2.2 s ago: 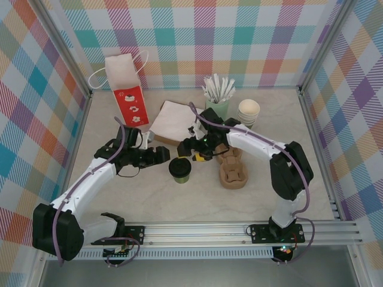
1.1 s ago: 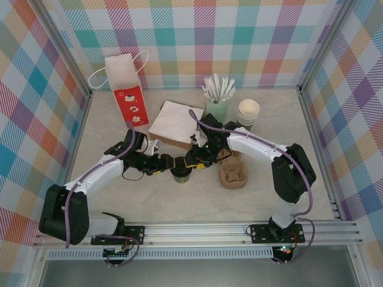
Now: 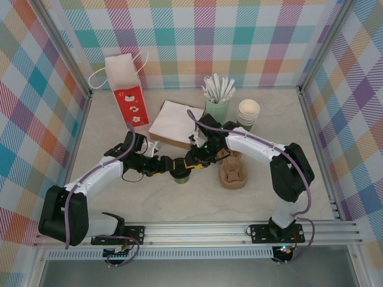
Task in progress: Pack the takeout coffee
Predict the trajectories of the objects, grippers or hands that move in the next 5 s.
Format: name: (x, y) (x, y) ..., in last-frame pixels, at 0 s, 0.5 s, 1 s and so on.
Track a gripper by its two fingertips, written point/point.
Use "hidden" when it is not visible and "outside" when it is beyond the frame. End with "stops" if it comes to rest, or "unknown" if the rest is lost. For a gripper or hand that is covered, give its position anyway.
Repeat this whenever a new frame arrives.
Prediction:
green coffee cup with black lid: (180, 170) (180, 170) (180, 170) (181, 170) (181, 170) (181, 170) (182, 169) (184, 168) (197, 163) (227, 149) (257, 136)
robot's left gripper: (164, 171)/(174, 168) (163, 171)/(174, 167) (152, 158)/(167, 153) (132, 155)/(149, 146) (130, 158)/(147, 148) (130, 159)/(147, 149) (130, 159)/(147, 149) (130, 159)/(147, 149) (130, 157)/(147, 149) (128, 153)/(146, 145) (128, 153)/(146, 145)
robot's right gripper: (187, 169)/(192, 170) (183, 166)/(192, 166) (180, 165)/(199, 160) (173, 173)/(190, 160) (174, 174)/(191, 160) (172, 173)/(189, 159) (173, 175)/(189, 162) (174, 177)/(189, 164) (189, 161)/(207, 152) (249, 136)/(269, 137) (261, 130)/(280, 134)

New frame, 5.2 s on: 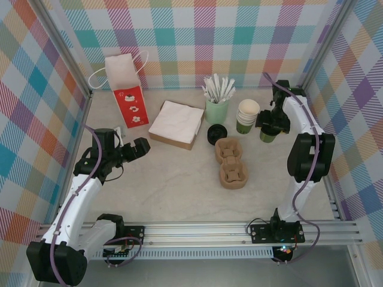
red and white paper bag: (127, 91) (127, 91) (127, 91) (127, 91) (127, 91) (125, 91) (120, 90) (116, 89) (147, 124) (171, 152) (174, 155)
robot's left gripper: (129, 153)/(146, 145) (129, 153)/(147, 145) (128, 151)/(146, 143) (115, 129)/(134, 119) (97, 84)/(118, 76) (103, 83)/(120, 80) (109, 83)/(109, 83) (97, 83)/(97, 83) (134, 123)/(134, 123) (154, 145)/(155, 145) (154, 147)/(154, 147)
robot's right gripper: (261, 128)/(279, 131) (257, 128)/(277, 133) (262, 125)/(283, 131) (254, 139)/(273, 145) (250, 148)/(268, 154) (250, 149)/(268, 155) (250, 149)/(267, 155) (250, 149)/(268, 155) (250, 148)/(268, 150) (246, 150)/(262, 153) (239, 156)/(255, 153)

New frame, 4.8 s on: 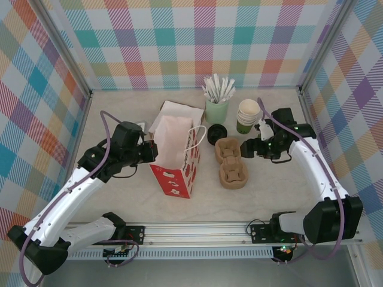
robot's left gripper: (156, 149)/(156, 149) (150, 147)/(151, 147) (138, 146)/(149, 145) (118, 145)/(132, 143) (117, 145)/(132, 142) (117, 145)/(133, 142) (118, 145)/(134, 142) stops
robot's right gripper: (242, 154)/(258, 154) (235, 159)/(247, 147) (233, 165)/(239, 148) (231, 169)/(233, 155) (230, 167)/(231, 158) stops

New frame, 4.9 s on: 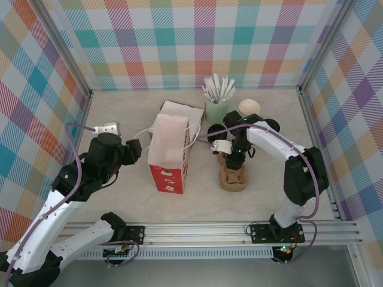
robot's left gripper: (120, 145)/(136, 142) (124, 144)/(140, 143) (150, 148)/(162, 150) (196, 160)/(208, 168) (209, 163)/(224, 168) (213, 168)/(225, 170) (216, 175)/(226, 176) (218, 176)/(226, 176) stops
robot's right gripper: (231, 167)/(232, 159) (232, 167)/(233, 159) (232, 166)/(234, 156) (245, 151)/(258, 141) (248, 154)/(267, 156) (246, 156)/(264, 160) stops

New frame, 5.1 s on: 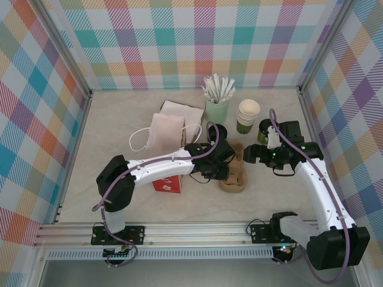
brown pulp cup carrier: (232, 166) (234, 164) (234, 157) (235, 145) (230, 138) (229, 135) (228, 134) (227, 130) (217, 116) (172, 118) (158, 130)
robot's left gripper: (219, 174)/(224, 174) (225, 170)/(226, 170) (228, 165)/(228, 165) (224, 153)/(224, 153) (215, 147)/(215, 147) (215, 148)/(215, 148) (215, 148)/(215, 148) (197, 139)/(205, 140) (135, 129)/(148, 127) (135, 157)/(148, 152) (141, 159)/(149, 156)
robot's right gripper: (245, 156)/(263, 161) (245, 156)/(263, 161) (245, 154)/(264, 155) (245, 148)/(264, 137) (231, 151)/(241, 127) (223, 147)/(229, 127) (223, 143)/(226, 130) (224, 139)/(227, 128) (219, 116)/(224, 104) (169, 123)/(172, 113) (155, 134)/(159, 128)

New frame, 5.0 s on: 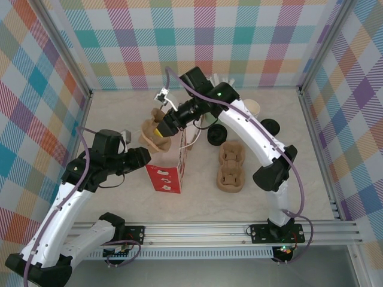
red and white paper bag: (166, 153) (166, 153) (168, 152) (169, 152) (171, 152) (172, 153) (173, 155) (173, 156) (173, 158) stops
brown pulp cup carrier: (158, 130) (162, 134) (168, 139) (171, 143) (175, 147) (175, 148) (176, 150) (176, 152) (175, 157) (173, 161) (171, 163)
robot's left gripper: (141, 159)/(149, 156) (142, 160)/(149, 157) (143, 160)/(150, 156) (144, 159)/(151, 156) (145, 156)/(153, 153) (149, 153)/(152, 152) (150, 152)/(150, 152) (149, 151)/(149, 151) (151, 152)/(151, 152) (147, 151)/(147, 151) (148, 152)/(148, 152)
robot's right gripper: (155, 134)/(159, 129) (161, 138)/(165, 133) (168, 139)/(173, 132) (171, 145)/(175, 137) (175, 151)/(179, 142) (176, 153)/(179, 144) (177, 155)/(180, 147) (177, 157)/(181, 149) (181, 163)/(184, 155) (180, 166)/(183, 158) (176, 168)/(179, 160)

